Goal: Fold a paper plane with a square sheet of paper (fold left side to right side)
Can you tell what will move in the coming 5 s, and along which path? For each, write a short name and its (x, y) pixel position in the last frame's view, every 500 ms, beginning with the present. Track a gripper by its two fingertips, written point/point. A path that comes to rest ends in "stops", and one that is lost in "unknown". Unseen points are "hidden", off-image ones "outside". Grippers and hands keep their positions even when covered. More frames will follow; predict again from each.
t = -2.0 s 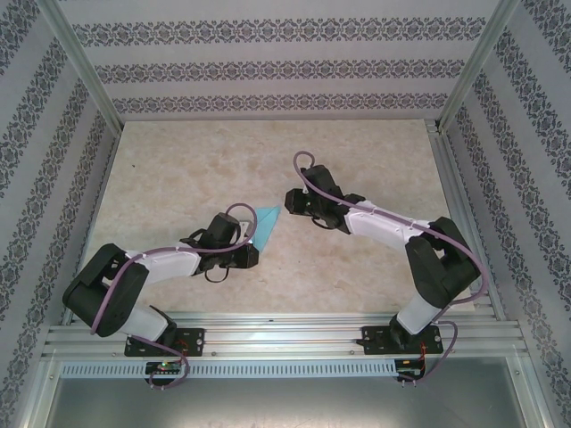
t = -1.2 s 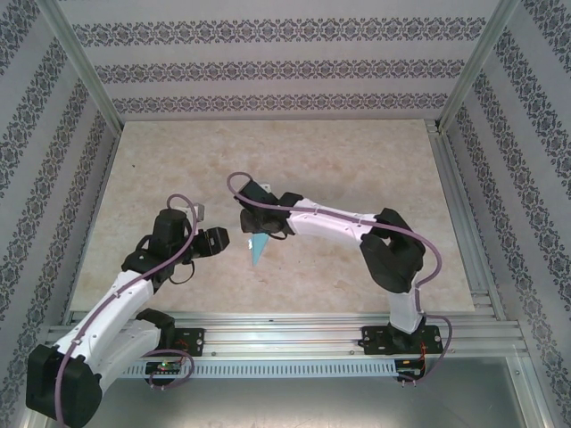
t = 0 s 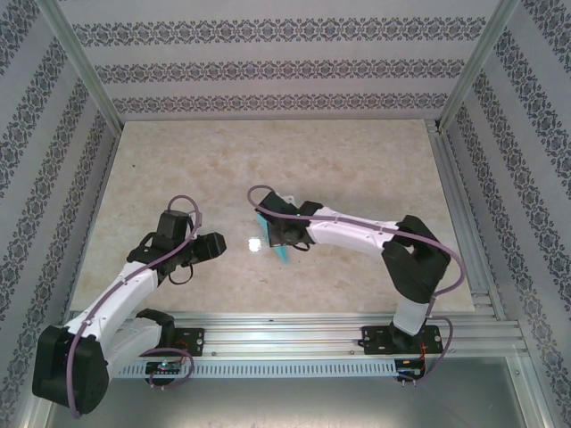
teal folded paper: (274, 234) (292, 235) (304, 235) (297, 235) (294, 235) (295, 235) (303, 235) stops
robot's left gripper: (208, 250)/(223, 245) (244, 229)/(254, 223) (284, 219)/(294, 216) (291, 220)/(301, 217) (269, 210)/(281, 205) (266, 216)/(278, 211) (281, 220)/(292, 215) (285, 216)/(295, 211) stops
robot's right gripper: (282, 234)/(282, 234) (311, 241)/(312, 241) (312, 238)/(316, 240) (313, 233)/(320, 234) (291, 238)/(305, 239) (298, 235)/(306, 234) (306, 236)/(311, 236) (305, 233)/(313, 233) (302, 238)/(312, 239) (300, 246)/(309, 247) (298, 244)/(308, 245)

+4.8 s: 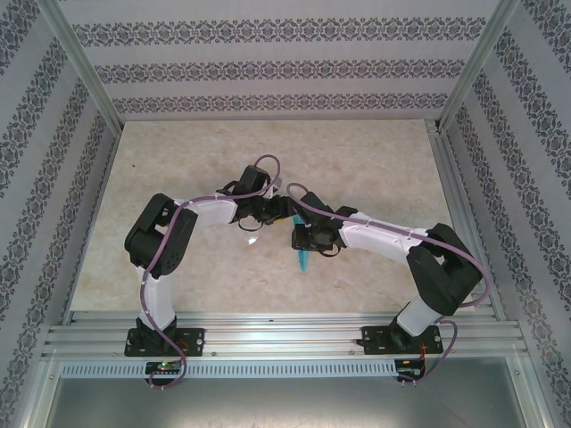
teal folded paper: (302, 238) (300, 239) (299, 240) (298, 241) (298, 242) (304, 215) (312, 187) stops
robot's left gripper: (287, 218)/(297, 213) (287, 218)/(297, 213) (286, 218)/(297, 213) (255, 197)/(268, 192) (228, 211)/(242, 206) (217, 220)/(234, 217) (201, 231)/(222, 228) (201, 232)/(222, 229) (201, 232)/(222, 229) (200, 232)/(222, 229) (181, 223)/(211, 215)
robot's right gripper: (297, 243)/(307, 244) (298, 246)/(307, 247) (297, 247)/(302, 247) (298, 248)/(300, 248) (297, 249)/(302, 249) (304, 231)/(304, 231) (315, 190)/(315, 190) (313, 194)/(316, 194) (312, 195)/(318, 195) (314, 180)/(323, 179) (349, 189)/(374, 189)

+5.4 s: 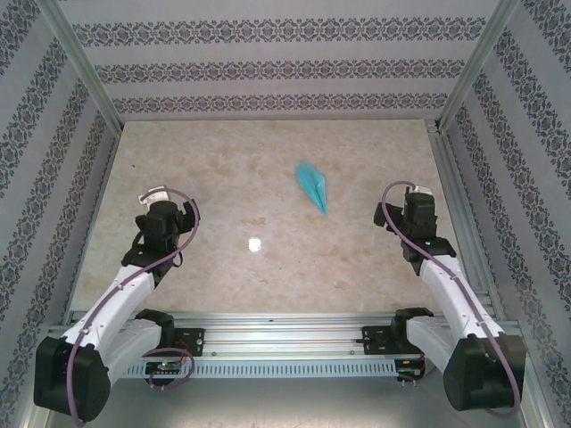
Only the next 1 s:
robot's left gripper: (154, 213)/(187, 203) (155, 208)/(187, 203) (172, 200)/(202, 201)
robot's right gripper: (383, 207)/(415, 216) (375, 192)/(406, 195) (380, 184)/(411, 188)

